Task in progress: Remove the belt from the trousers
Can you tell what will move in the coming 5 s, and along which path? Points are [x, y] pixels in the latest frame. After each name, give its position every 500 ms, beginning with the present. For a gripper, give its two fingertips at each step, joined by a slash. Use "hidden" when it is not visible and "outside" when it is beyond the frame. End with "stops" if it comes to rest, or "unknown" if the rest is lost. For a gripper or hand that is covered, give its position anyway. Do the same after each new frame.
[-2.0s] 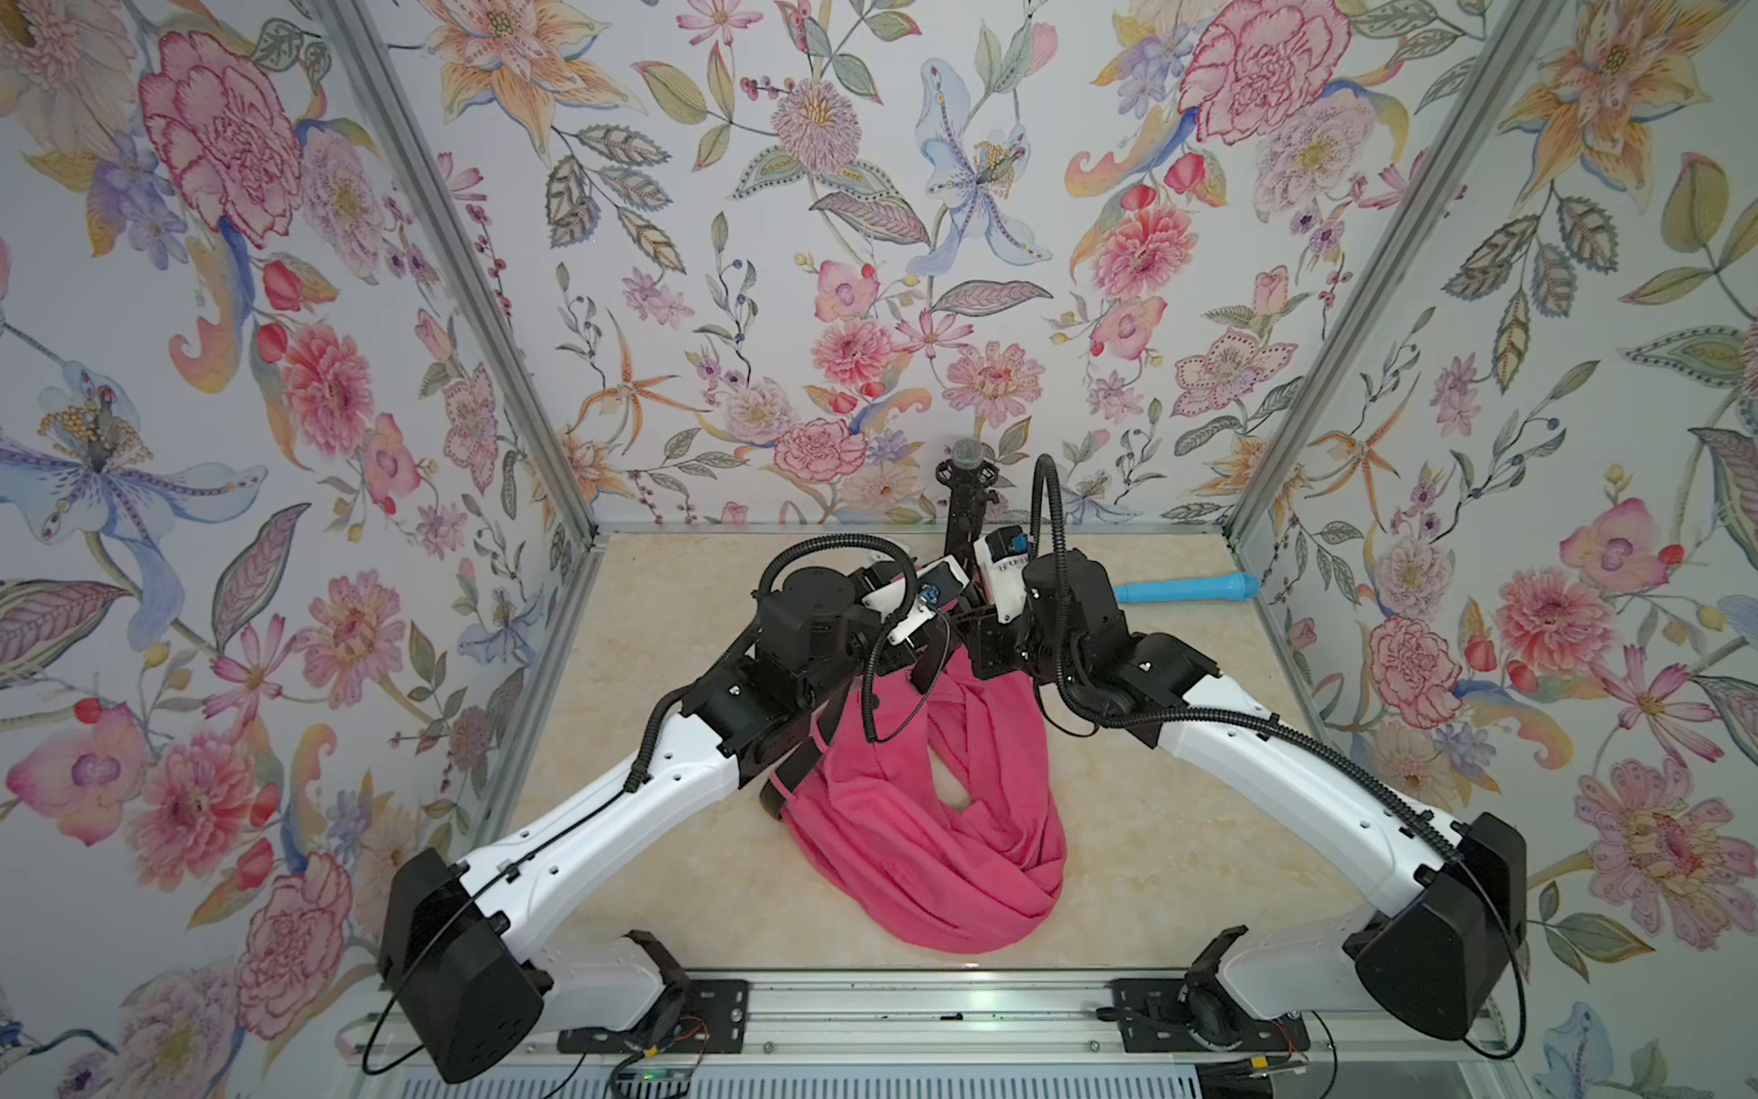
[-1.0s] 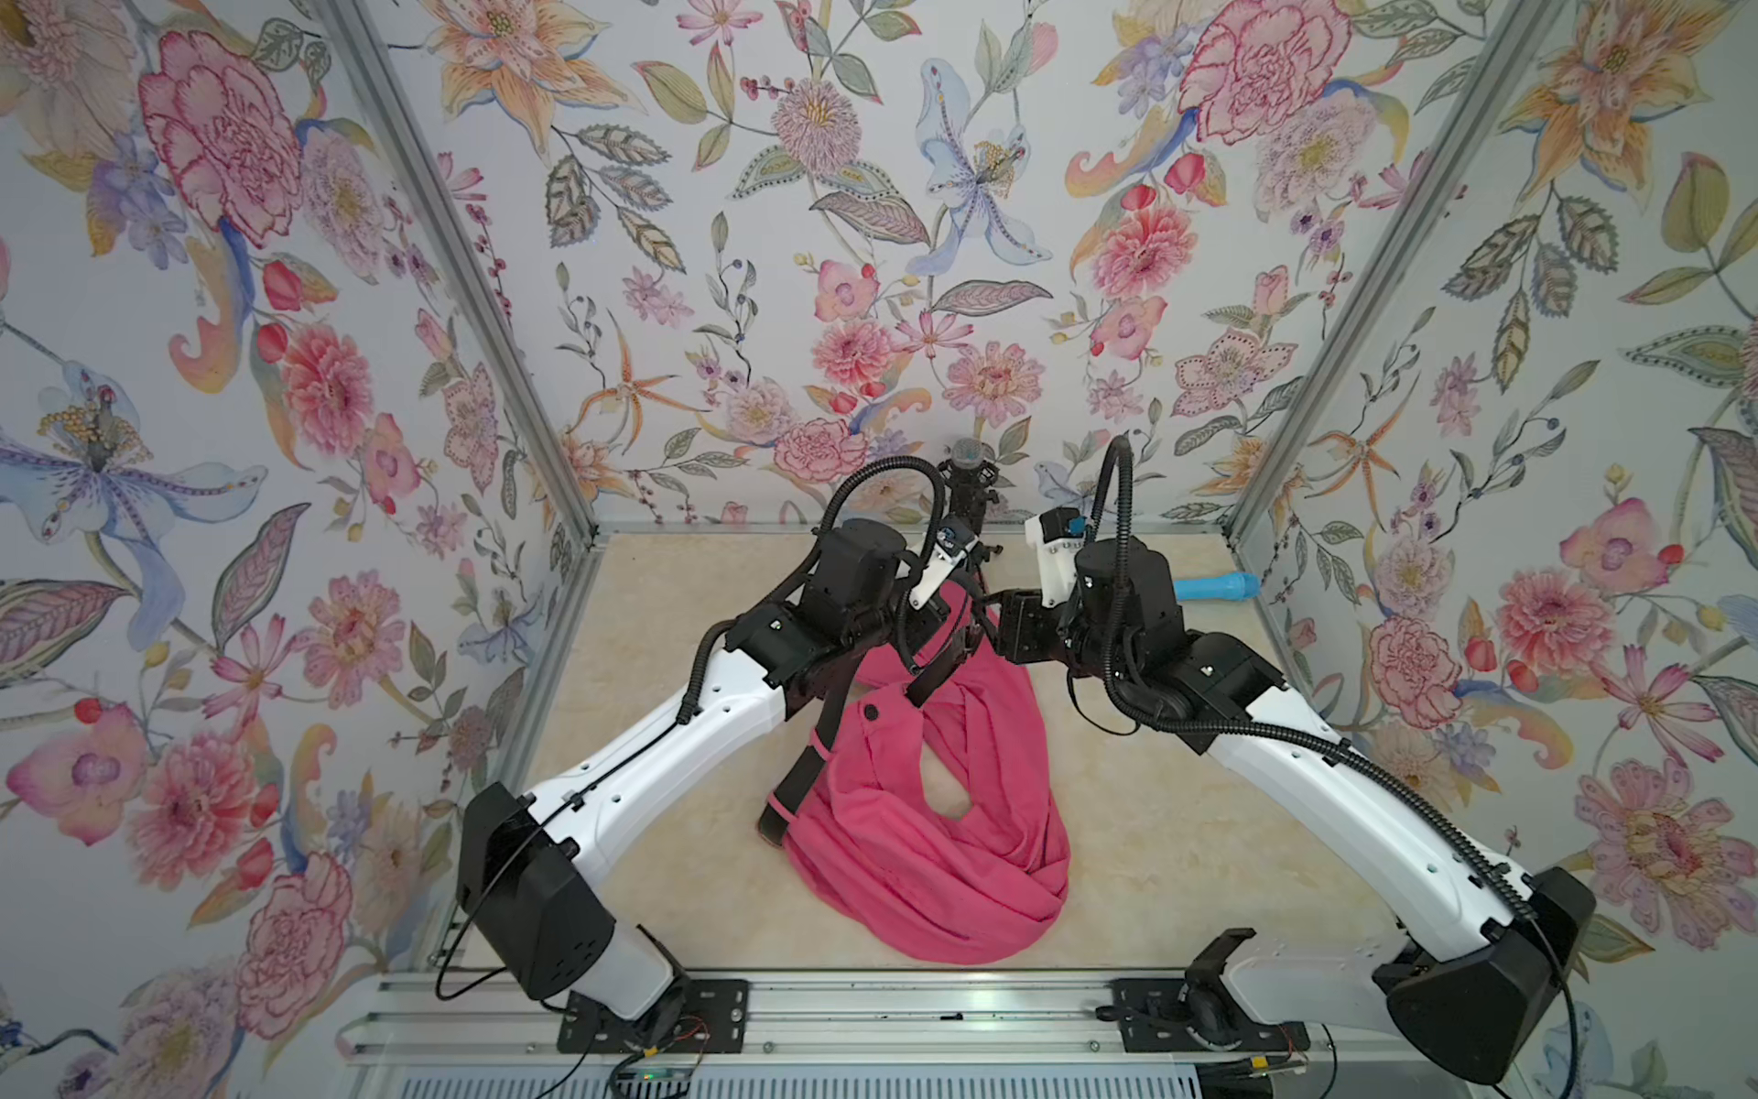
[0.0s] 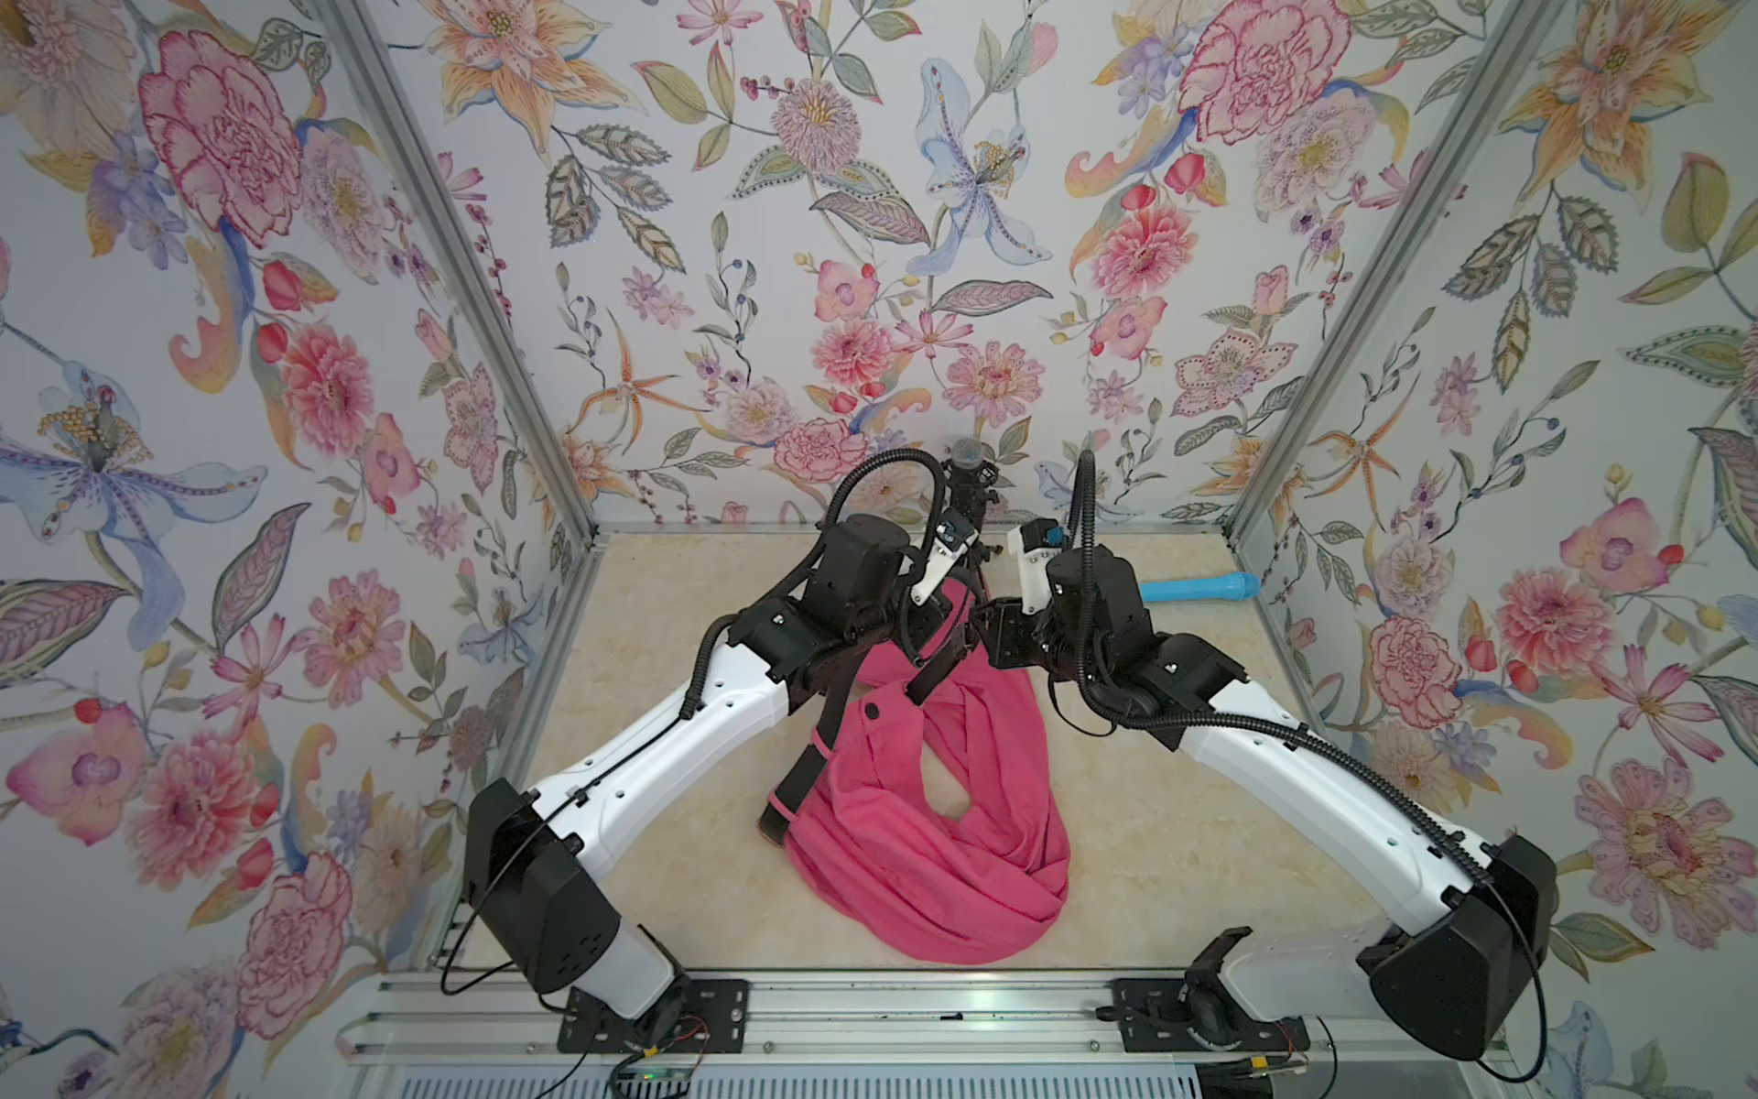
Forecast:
black belt: [868, 695] [865, 695] [861, 695] [856, 694] [858, 684] [878, 655] [884, 640] [879, 643] [868, 665] stops
robot's left gripper: [936, 579]/[939, 582] [935, 580]/[938, 583] [935, 582]/[938, 585] [939, 585]/[942, 588] [927, 579]/[930, 582] [925, 578]/[929, 581] [924, 533]/[927, 536] [917, 534]/[920, 537] [876, 566]/[898, 588] [911, 541]/[940, 586] [924, 555]/[926, 558]
robot's right gripper: [970, 610]/[985, 609] [972, 611]/[979, 610] [963, 612]/[969, 612] [957, 615]/[963, 615] [942, 607]/[949, 606] [935, 612]/[943, 612] [936, 647]/[970, 643] [924, 617]/[965, 605] [942, 603]/[953, 601] [938, 612]/[949, 608] [936, 620]/[947, 617]

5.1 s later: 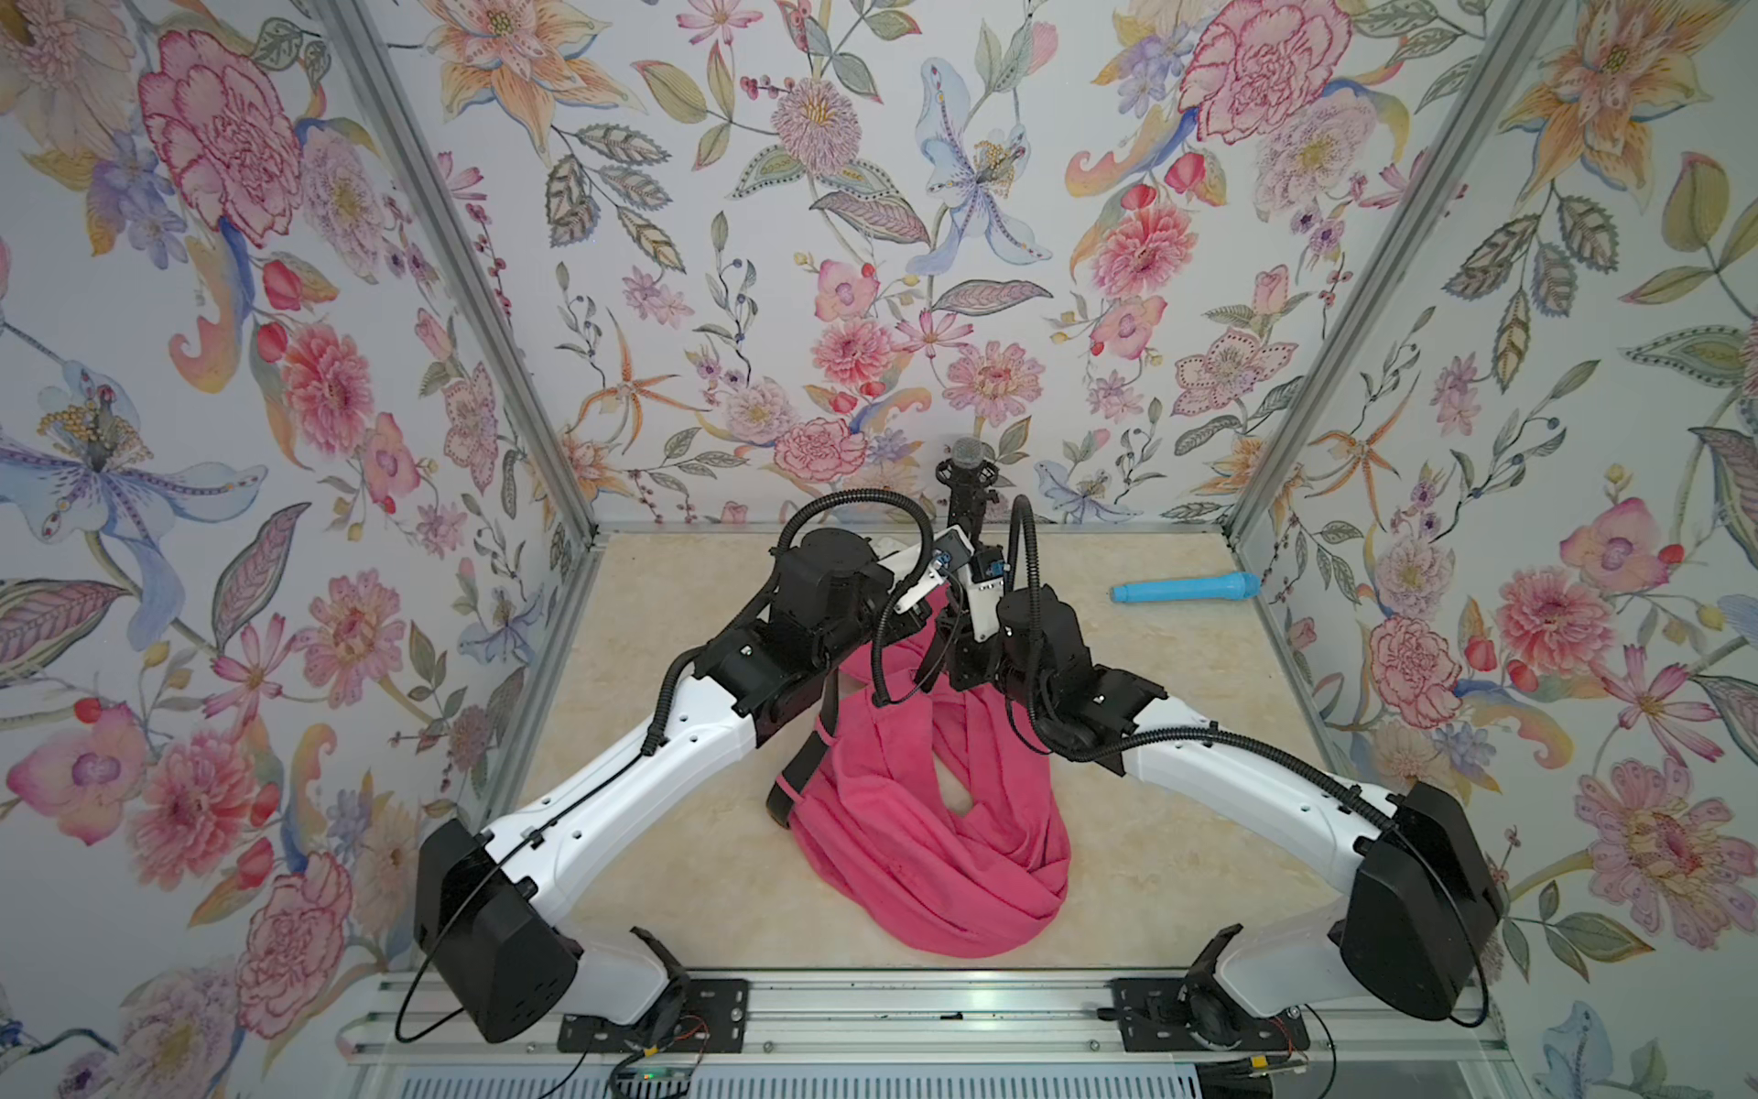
robot's left gripper: [922, 556]/[924, 559] [923, 553]/[926, 556] [927, 560]/[930, 563] [926, 563]/[929, 566] [923, 571]/[926, 574] [922, 572]/[925, 575] [922, 572]/[925, 575] [928, 574]/[931, 577] [933, 573]/[936, 575] [945, 557]/[948, 559] [938, 510]/[941, 513]
robot's right gripper: [936, 620]/[948, 616] [957, 597]/[1000, 585] [963, 601]/[978, 598] [964, 601]/[971, 600] [957, 607]/[960, 606] [950, 608]/[959, 606] [948, 606]/[953, 606] [938, 604]/[941, 603] [922, 600]/[928, 599] [916, 601]/[925, 600] [920, 643]/[928, 641]

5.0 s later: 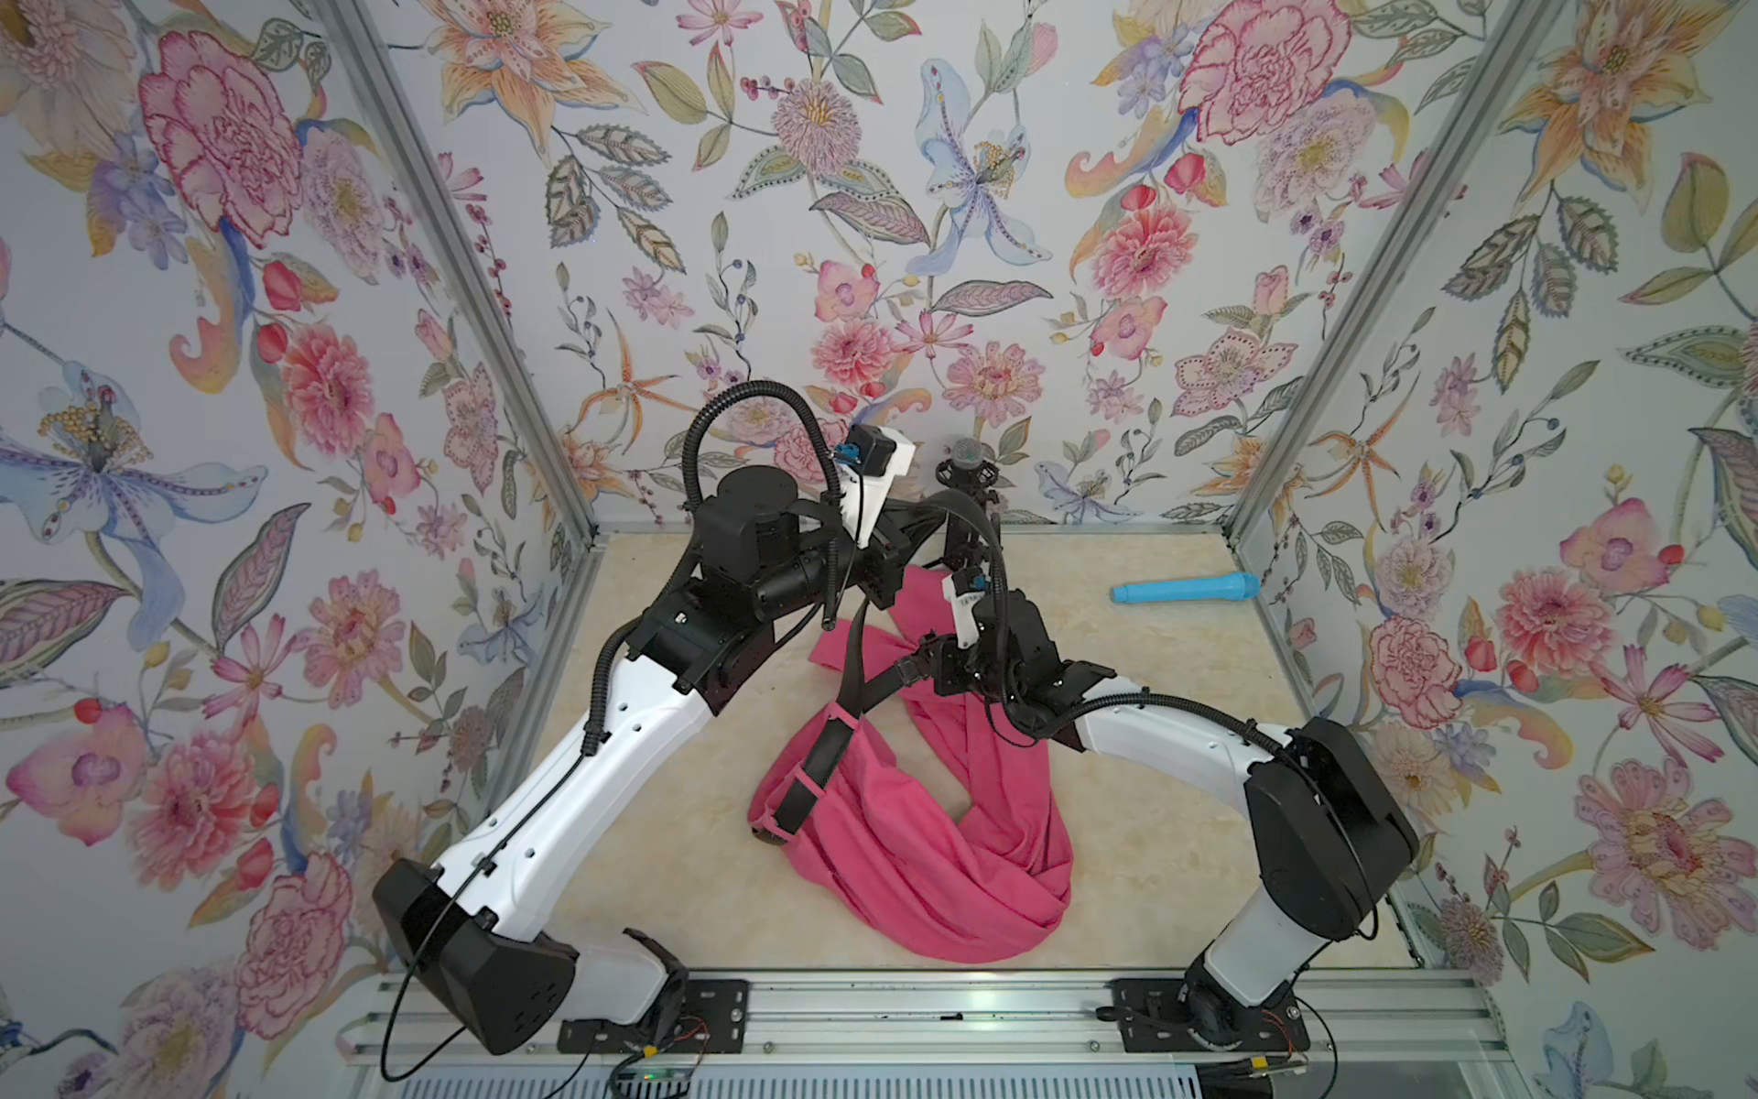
pink trousers: [928, 791] [939, 780] [953, 756] [953, 756] [953, 756] [945, 731] [950, 728] [981, 702] stops
black belt: [874, 654] [882, 648] [918, 646] [926, 643] [918, 626] [909, 574] [873, 579] [922, 595] [946, 630] [945, 630] [894, 631]
robot's left gripper: [938, 510]/[941, 513] [808, 583]/[831, 592] [906, 540]/[958, 608] [1001, 575]/[1011, 592] [987, 565]/[995, 574] [958, 518]/[966, 527] [825, 497]/[833, 502] [796, 576]/[833, 602] [746, 581]/[808, 622] [948, 572]/[982, 618] [930, 594]/[932, 598]
robot's right gripper: [920, 643]/[928, 641] [1013, 561]/[1023, 559] [1018, 536]/[1028, 534] [1015, 551]/[1026, 547] [1009, 654]/[1061, 643] [909, 622]/[952, 611] [943, 622]/[944, 622] [1013, 591]/[1015, 591] [1016, 600]/[1018, 600] [1017, 595]/[1019, 594] [1000, 585]/[1001, 585]

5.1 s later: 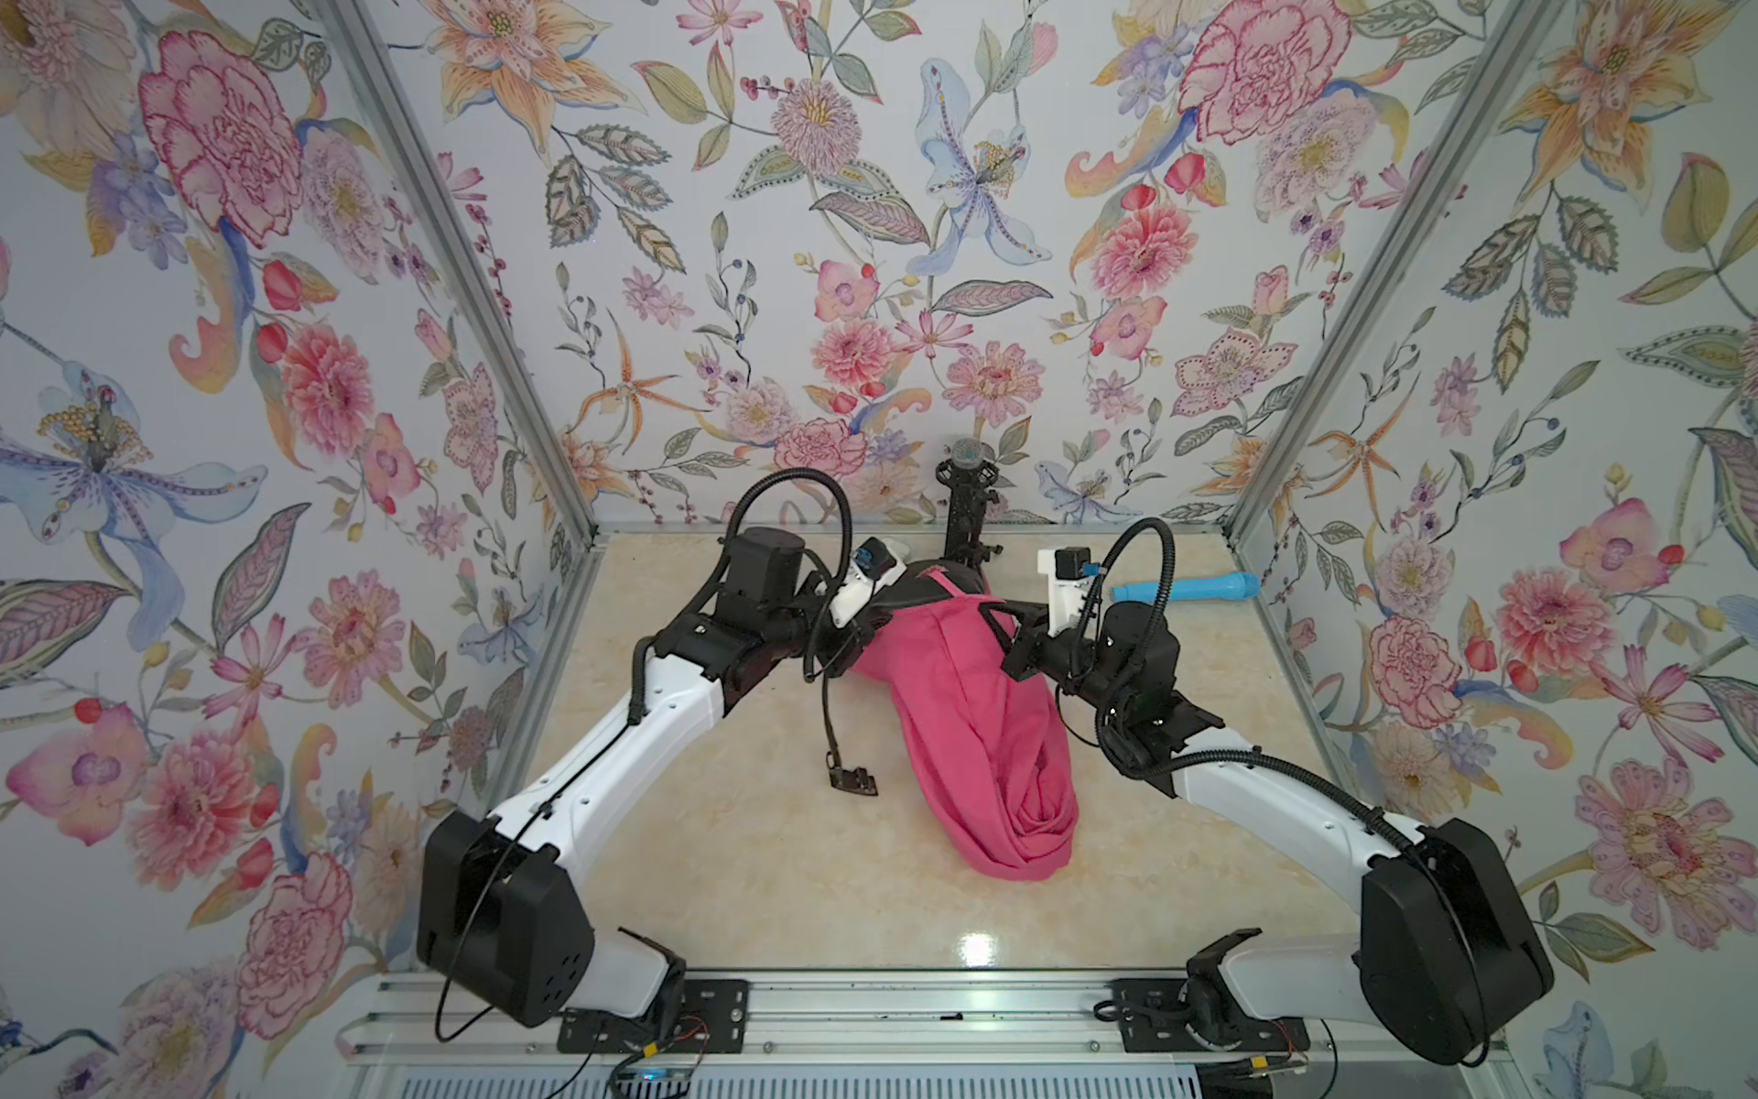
pink trousers: [983, 712] [1012, 706] [1016, 706] [1014, 709] [1018, 709] [1022, 696] stops
black belt: [882, 632] [859, 622] [894, 611] [902, 617] [910, 611] [861, 627] [763, 619] [748, 542] [746, 592] [819, 641] [854, 654]
robot's left gripper: [882, 609]/[885, 613] [795, 618]/[799, 621] [855, 575]/[892, 634] [979, 530]/[996, 590] [1016, 549]/[1017, 552] [946, 543]/[948, 546] [742, 502]/[745, 504] [676, 382]/[681, 384] [784, 488]/[801, 498] [780, 501]/[843, 544] [678, 607]/[747, 625]
robot's right gripper: [990, 599]/[991, 599] [1054, 609]/[1055, 609] [1064, 608]/[1065, 608] [1053, 618]/[1055, 618] [1063, 618]/[1064, 617] [1052, 596]/[1054, 596] [1079, 629]/[1079, 630] [1132, 658]/[1133, 660] [1047, 601]/[1093, 615] [1130, 614]/[1202, 632] [1127, 689]/[1199, 697]

